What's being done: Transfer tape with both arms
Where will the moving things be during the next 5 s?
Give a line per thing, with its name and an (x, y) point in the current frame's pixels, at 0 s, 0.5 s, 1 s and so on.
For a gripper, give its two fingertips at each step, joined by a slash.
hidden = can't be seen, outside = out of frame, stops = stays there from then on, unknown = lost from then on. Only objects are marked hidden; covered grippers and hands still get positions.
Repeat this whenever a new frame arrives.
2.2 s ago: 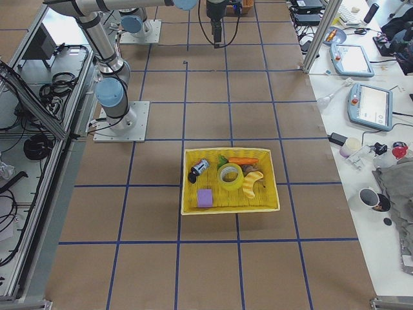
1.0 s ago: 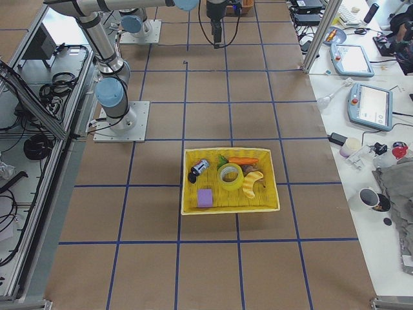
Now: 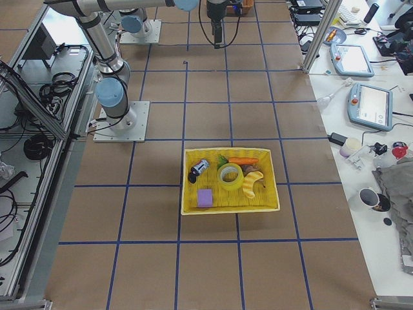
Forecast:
black robot gripper: (217, 49)/(217, 46) (217, 49)/(217, 46) (217, 49)/(217, 46) (218, 49)/(218, 47) (218, 49)/(218, 47) (218, 50)/(218, 47) (223, 74)/(223, 71) (230, 108)/(231, 104) (237, 142)/(239, 138) (237, 164)/(240, 161) (234, 175)/(237, 173)

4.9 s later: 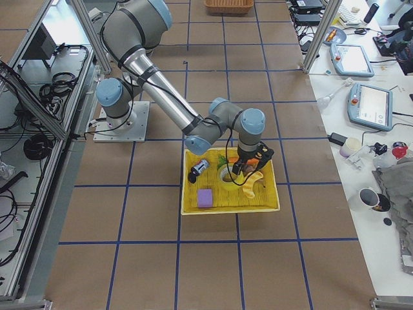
yellow tape roll: (230, 176) (231, 176) (231, 175) (233, 151) (236, 119) (238, 88) (227, 72) (219, 62) (216, 65) stops
black robot gripper: (234, 175)/(237, 173) (233, 174)/(237, 173) (233, 172)/(237, 174) (235, 146)/(239, 148) (237, 113)/(241, 114) (239, 79)/(243, 80) (229, 65)/(232, 66) (220, 56)/(223, 57) (217, 59)/(220, 60) (225, 60)/(226, 59) (230, 62)/(230, 58)

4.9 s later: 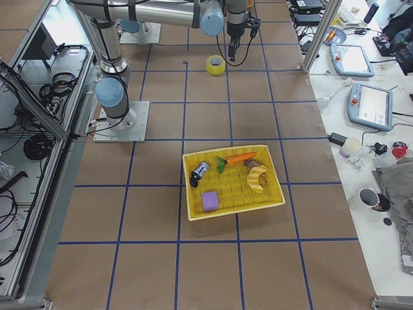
black robot gripper: (232, 61)/(232, 58) (226, 63)/(226, 59) (221, 64)/(221, 60) stops

